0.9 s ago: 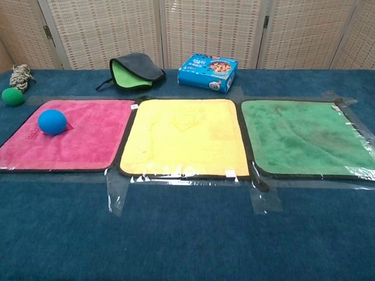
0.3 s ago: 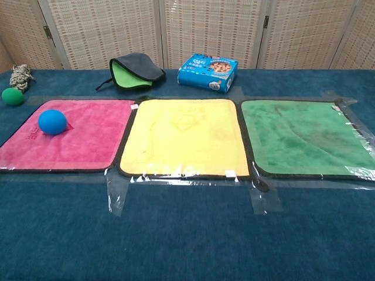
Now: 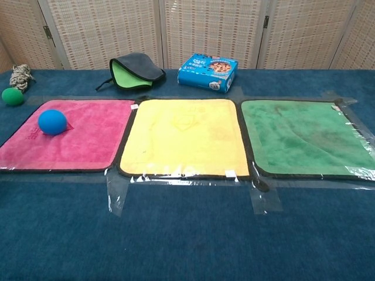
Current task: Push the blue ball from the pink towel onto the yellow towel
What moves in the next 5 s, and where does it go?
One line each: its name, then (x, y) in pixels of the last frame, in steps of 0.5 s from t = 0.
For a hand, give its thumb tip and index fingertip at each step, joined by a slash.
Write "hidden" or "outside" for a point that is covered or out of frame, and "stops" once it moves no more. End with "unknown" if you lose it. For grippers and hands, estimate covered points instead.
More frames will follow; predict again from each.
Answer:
blue ball: (53, 122) (53, 122) (53, 122) (53, 122) (56, 122) (72, 122) (96, 121) (109, 121) (113, 120) (137, 119) (143, 119)
robot hand: outside (17, 100)/(43, 69) (25, 111)/(52, 75) (21, 119)/(49, 83) (34, 121)/(61, 86) (57, 117)/(85, 82) (81, 108)/(108, 69) (86, 112)/(112, 74) (94, 119)/(121, 83) (127, 114)/(154, 77) (141, 103)/(168, 62)

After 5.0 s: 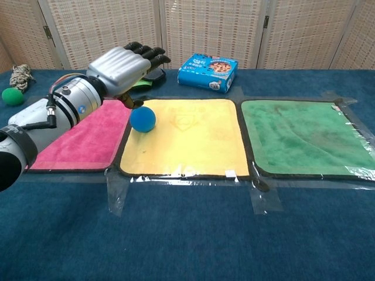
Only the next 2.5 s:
blue ball: (143, 119) (143, 119) (158, 119) (165, 120) (169, 120) (169, 120)
robot hand: (142, 102)/(170, 61) (120, 113)/(146, 76) (143, 117)/(170, 82) (150, 104)/(175, 63) (124, 89)/(144, 42) (79, 78)/(91, 28)

